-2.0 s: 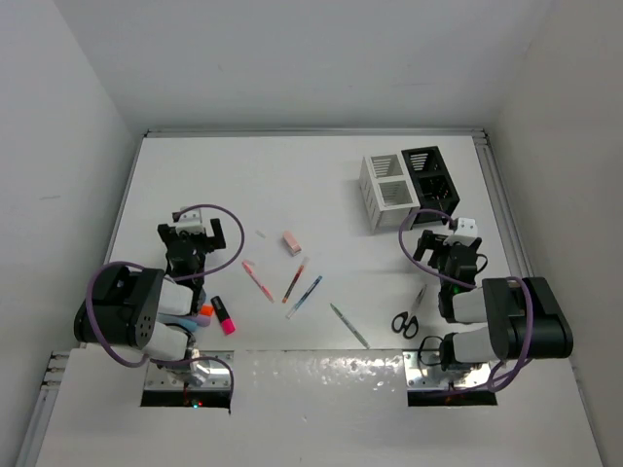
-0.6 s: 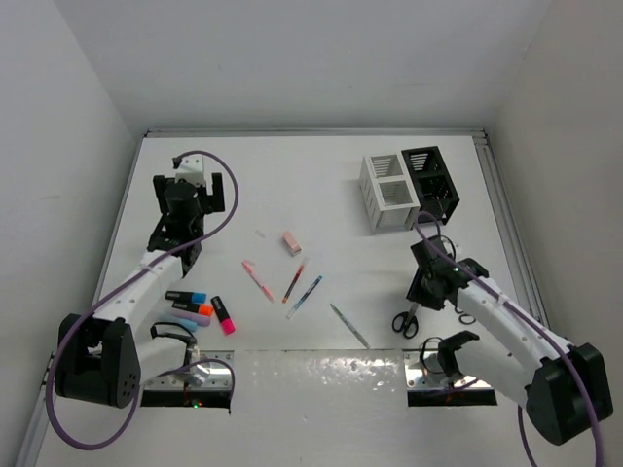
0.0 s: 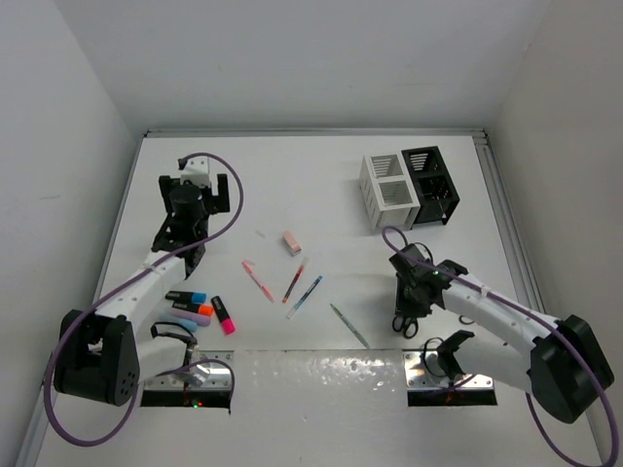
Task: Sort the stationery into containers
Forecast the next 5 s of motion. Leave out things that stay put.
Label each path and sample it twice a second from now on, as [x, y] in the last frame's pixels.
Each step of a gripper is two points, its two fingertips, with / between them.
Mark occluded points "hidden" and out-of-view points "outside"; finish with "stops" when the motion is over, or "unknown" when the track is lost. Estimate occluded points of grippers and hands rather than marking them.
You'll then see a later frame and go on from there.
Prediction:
large black-handled scissors: [409, 313] [409, 313] [410, 314] [411, 314] [411, 314] [410, 310] [401, 282] [404, 233] [439, 171] [441, 170] [439, 177]
robot's left gripper: [180, 188]/[218, 187] [182, 189]/[220, 189] [183, 189]/[222, 189] [183, 191]/[222, 190] [184, 192]/[222, 191] [183, 191]/[222, 191] [212, 178]/[246, 195] stops
robot's right gripper: [398, 314]/[406, 315] [409, 324]/[416, 326] [414, 325]/[420, 327] [413, 323]/[417, 325] [408, 329]/[415, 331] [409, 328]/[414, 330] [399, 294]/[404, 295] [388, 242]/[392, 246] [419, 169]/[418, 174] [427, 166]/[425, 171] [429, 177]/[426, 182]

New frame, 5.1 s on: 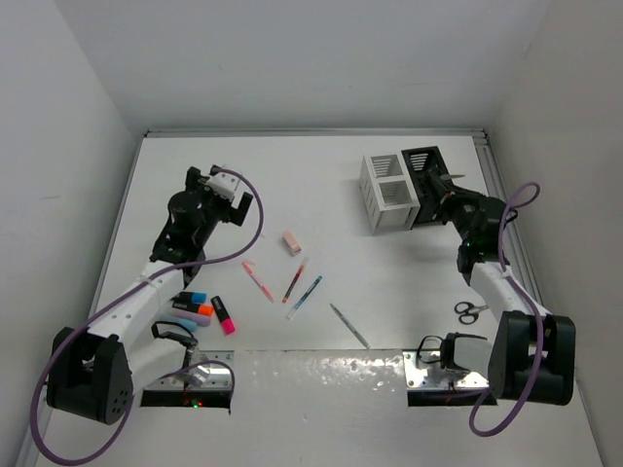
large black-handled scissors: [439, 178] [427, 178] [419, 181] [421, 183] [422, 185] [419, 179] [415, 170] [409, 169] [403, 168] [396, 169] [389, 170]
robot's left gripper: [211, 177]/[246, 195] [212, 185]/[247, 203] [208, 191]/[244, 208] [204, 198]/[240, 212] [199, 202]/[236, 215] [207, 200]/[244, 213] [289, 156]/[306, 173] [371, 182]/[379, 196] [383, 182]/[389, 191] [384, 178]/[388, 184] [385, 180]/[387, 183]
robot's right gripper: [429, 176]/[426, 180] [412, 172]/[409, 176] [407, 178]/[405, 182] [412, 180]/[410, 184] [412, 182]/[410, 186] [413, 162]/[411, 166] [405, 168]/[404, 172] [399, 163]/[397, 168] [393, 166]/[391, 171] [385, 168]/[384, 173] [386, 170]/[384, 174]

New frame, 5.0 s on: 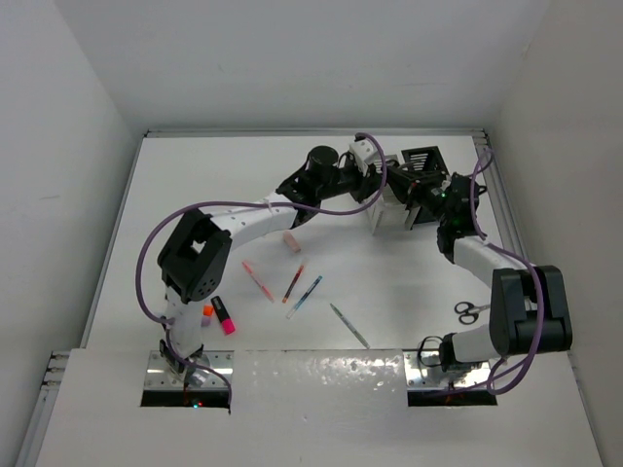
large black-handled scissors: [389, 170] [388, 171] [386, 172] [387, 176] [387, 181] [388, 182] [394, 181] [430, 156] [441, 161] [436, 176] [437, 180]
robot's left gripper: [385, 180]/[387, 183] [382, 182]/[383, 184] [377, 178]/[379, 181] [378, 185]/[379, 188] [378, 191]/[379, 194] [377, 190]/[377, 194] [368, 163]/[377, 199] [319, 157]/[339, 186] [296, 170]/[320, 196] [292, 167]/[317, 192] [286, 169]/[312, 192]
robot's right gripper: [386, 170]/[384, 174] [388, 173]/[385, 183] [395, 181]/[397, 192] [418, 172]/[431, 166] [385, 188]/[393, 174] [382, 189]/[384, 185] [387, 179]/[387, 178] [435, 150]/[437, 149] [445, 152]/[446, 152] [438, 170]/[449, 171] [464, 184]/[468, 187]

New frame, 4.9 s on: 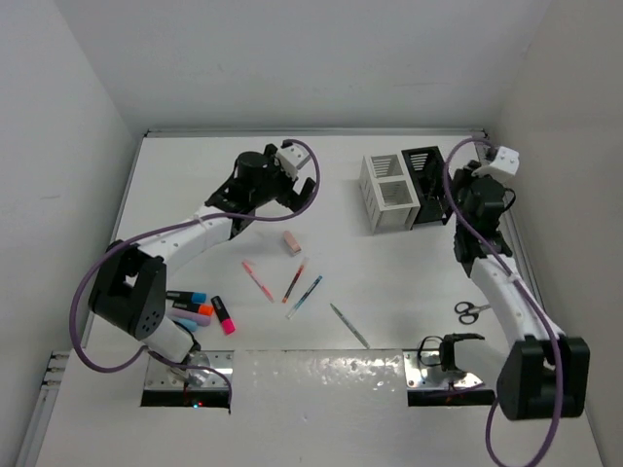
small black-handled scissors: [474, 311] [474, 311] hidden hidden hidden [442, 267] [439, 274] [436, 270] [434, 267] stops
robot's left gripper: [288, 169]/[314, 193] [272, 162]/[300, 182] [254, 162]/[285, 179] [255, 148]/[287, 165] [249, 144]/[282, 161] [236, 157]/[270, 172] [228, 156]/[262, 169] [226, 154]/[262, 168] stops
robot's right gripper: [458, 171]/[464, 173] [459, 281]/[471, 305] [474, 308]/[477, 319] [475, 298]/[476, 308] [456, 278]/[456, 280] [430, 272]/[433, 276] [429, 276]/[436, 283] [429, 273]/[436, 279] [429, 271]/[436, 275] [430, 271]/[433, 273] [428, 276]/[431, 278]

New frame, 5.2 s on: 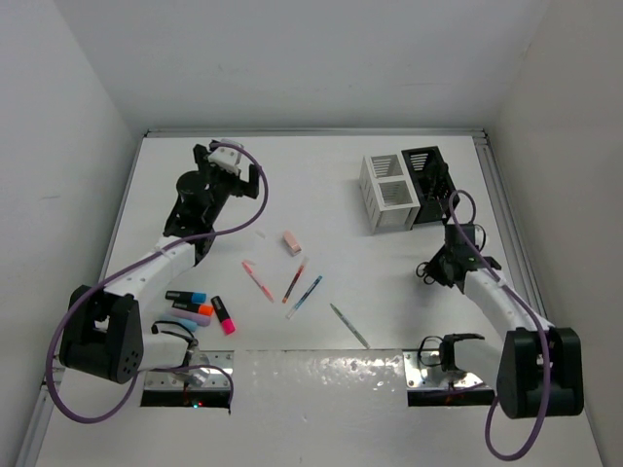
small black-handled scissors: [432, 267] [431, 229] [426, 188] [410, 184] [395, 184] [395, 200] stops
robot's right gripper: [426, 271]/[429, 273] [427, 232]/[428, 236] [424, 176]/[424, 180] [423, 174]/[422, 178] [415, 191]/[415, 191] [422, 170]/[422, 171] [399, 187]/[409, 190] [392, 205]/[402, 210] [388, 200]/[397, 205] stops

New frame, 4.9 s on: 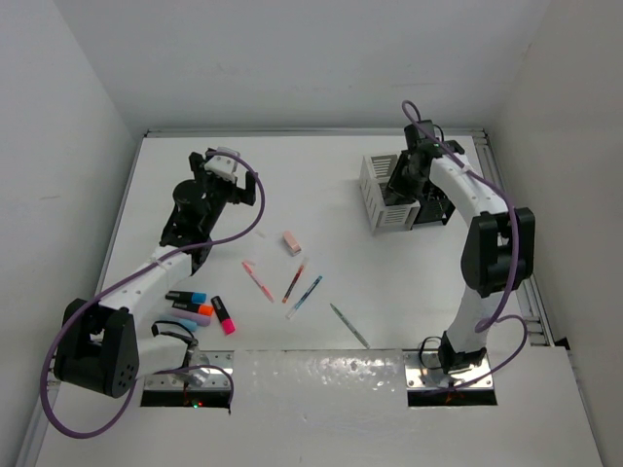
large black-handled scissors: [437, 180] [437, 180] hidden hidden hidden [437, 180] hidden hidden [441, 201] stops
small black-handled scissors: [395, 200] [395, 200] [395, 200] [395, 200] [395, 200] hidden hidden hidden [399, 197] [403, 191] [415, 182]
black slotted container: [430, 187] [430, 187] [430, 187] [430, 187] [430, 187] [430, 187] [430, 187] [432, 191] [437, 205] stops
robot's right gripper: [387, 198]/[396, 203] [393, 191]/[398, 193] [394, 205]/[403, 205] [390, 205]/[399, 203] [390, 204]/[391, 204] [396, 177]/[397, 177] [391, 208]/[403, 206] [394, 207]/[396, 207] [395, 201]/[396, 201] [400, 186]/[402, 185] [412, 174]/[414, 174]

